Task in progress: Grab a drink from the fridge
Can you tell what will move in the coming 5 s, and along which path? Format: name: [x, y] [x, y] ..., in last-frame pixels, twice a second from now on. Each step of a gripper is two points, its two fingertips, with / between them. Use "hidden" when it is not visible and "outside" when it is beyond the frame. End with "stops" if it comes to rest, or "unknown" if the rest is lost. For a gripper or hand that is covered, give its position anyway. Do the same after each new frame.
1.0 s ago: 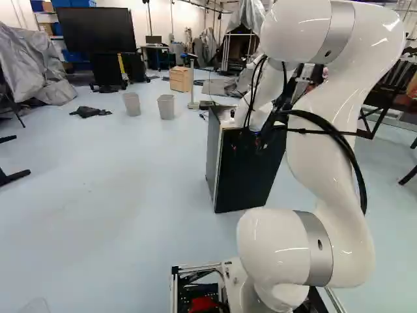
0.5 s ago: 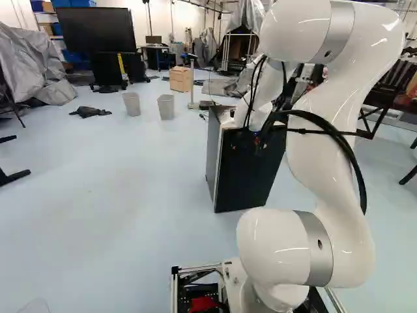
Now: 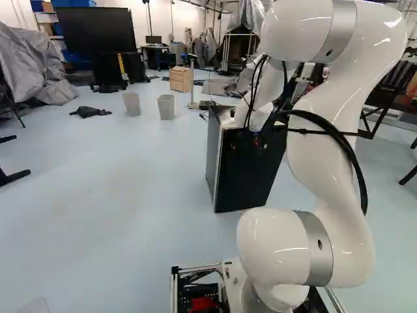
robot's right gripper: [234, 147]/[255, 143] [234, 148]/[256, 144] [232, 144]/[254, 140] [232, 144]/[254, 140] [234, 147]/[256, 143] [233, 139]/[256, 136] [231, 127]/[254, 125] [231, 112]/[254, 110] [234, 108]/[256, 106] [237, 111]/[258, 110] [238, 111]/[258, 111]

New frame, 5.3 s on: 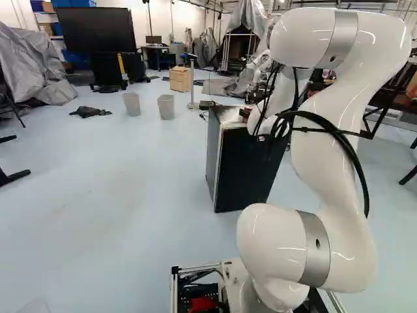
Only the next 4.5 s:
red drink can: [248, 114] [250, 111] [251, 109] [250, 109] [245, 112] [239, 115] [235, 122] [231, 133] [231, 140] [231, 145]
robot's right gripper: [239, 110]/[256, 111] [243, 108]/[251, 109] [244, 103]/[252, 104] [243, 104]/[251, 104] [239, 105]/[248, 105] [234, 109]/[243, 109] [228, 117]/[238, 118] [225, 128]/[235, 128] [224, 136]/[234, 136] [223, 139]/[234, 139]

